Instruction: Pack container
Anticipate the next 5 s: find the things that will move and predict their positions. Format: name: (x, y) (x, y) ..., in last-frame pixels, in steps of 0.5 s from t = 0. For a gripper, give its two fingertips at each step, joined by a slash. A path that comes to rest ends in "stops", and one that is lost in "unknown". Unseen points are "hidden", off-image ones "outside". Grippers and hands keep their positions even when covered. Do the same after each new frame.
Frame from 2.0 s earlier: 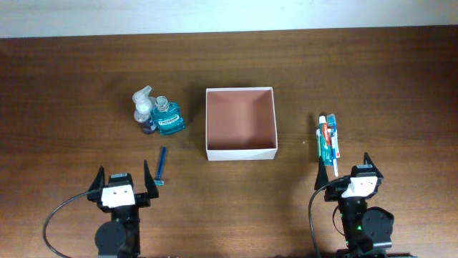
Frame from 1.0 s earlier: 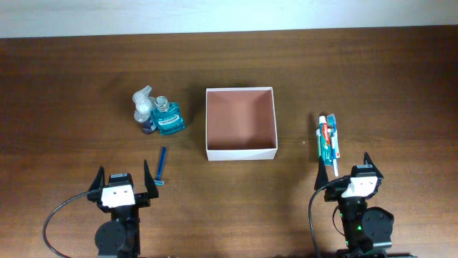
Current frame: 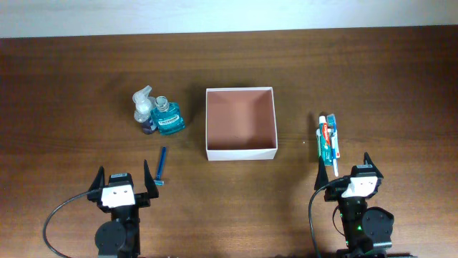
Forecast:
robot's left gripper: (104, 167)/(144, 162) (129, 160)/(167, 166) (163, 159)/(196, 186) (144, 128)/(182, 147) (143, 122)/(179, 129) (154, 116)/(190, 114) (146, 108)/(182, 103) (150, 106)/(183, 101) (152, 105)/(181, 100) (157, 102)/(177, 99) (156, 103)/(174, 100)

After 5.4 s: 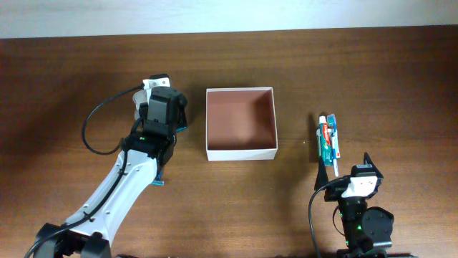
teal mouthwash bottle: (170, 115) (170, 115) (170, 113) (172, 102) (189, 73) (225, 85) (227, 92) (224, 93) (222, 97) stops
robot's left gripper: (154, 103)/(174, 100) (157, 104)/(172, 102) (161, 100)/(169, 99) (157, 92)/(168, 91) (167, 59)/(179, 59) (215, 69)/(226, 70) (219, 72)/(229, 73) (215, 75)/(226, 75) (216, 80)/(226, 81) (217, 81)/(227, 82) (207, 78)/(235, 81)

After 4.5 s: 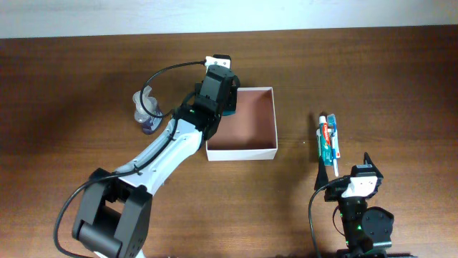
clear pump bottle with purple soap: (147, 112) (147, 112) (147, 112) (147, 112) (147, 112) (147, 112) (147, 112) (147, 112) (147, 112) (143, 114) (168, 117)
robot's left gripper: (217, 81)/(227, 82) (207, 78)/(235, 81) (167, 92)/(208, 98) (122, 110)/(162, 108) (126, 102)/(161, 105) (127, 90)/(160, 94) (130, 90)/(157, 95) (133, 92)/(155, 97) (141, 96)/(150, 98) (141, 95)/(148, 97) (133, 73)/(142, 74)

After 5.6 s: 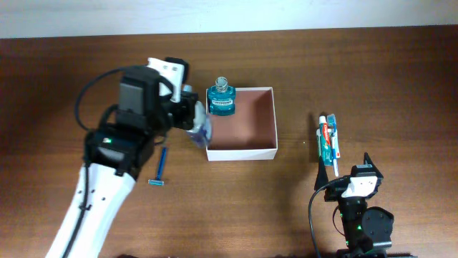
clear pump bottle with purple soap: (197, 120) (216, 122) stops
robot's left gripper: (191, 94)/(198, 95) (213, 94)/(220, 95) (215, 94)/(222, 95) (214, 94)/(221, 95) (209, 93)/(227, 95) (202, 97)/(220, 100) (174, 129)/(194, 131) (156, 141)/(179, 140) (149, 153)/(173, 153) (153, 159)/(173, 159) (156, 160)/(173, 160)

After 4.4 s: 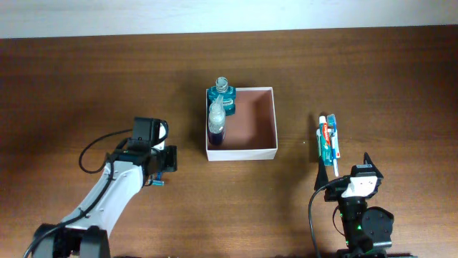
blue disposable razor: (160, 167) (160, 167) (162, 167) (165, 161) (183, 133) (233, 123) (251, 126) (252, 134) stops
robot's left gripper: (153, 158)/(173, 158) (155, 161)/(175, 160) (163, 158)/(165, 158) (164, 160)/(165, 160) (182, 114)/(183, 114) (236, 106)/(238, 106) (254, 112)/(256, 112) (240, 100)/(262, 105) (116, 108)/(158, 98) (96, 120)/(137, 106) (97, 121)/(137, 106)

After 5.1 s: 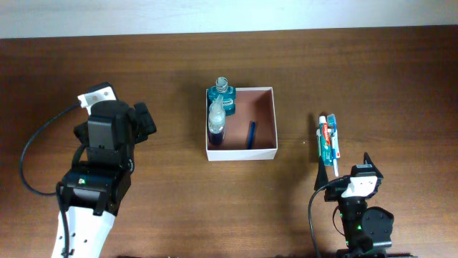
robot's right gripper: (321, 158)/(358, 156) (305, 163)/(333, 157) (315, 164)/(346, 164) (319, 144)/(355, 151) (316, 150)/(341, 153) (323, 141)/(334, 142) (328, 137)/(336, 137) (336, 138)/(340, 139) (334, 138)/(339, 138) (330, 141)/(335, 142) (332, 142)/(332, 142)

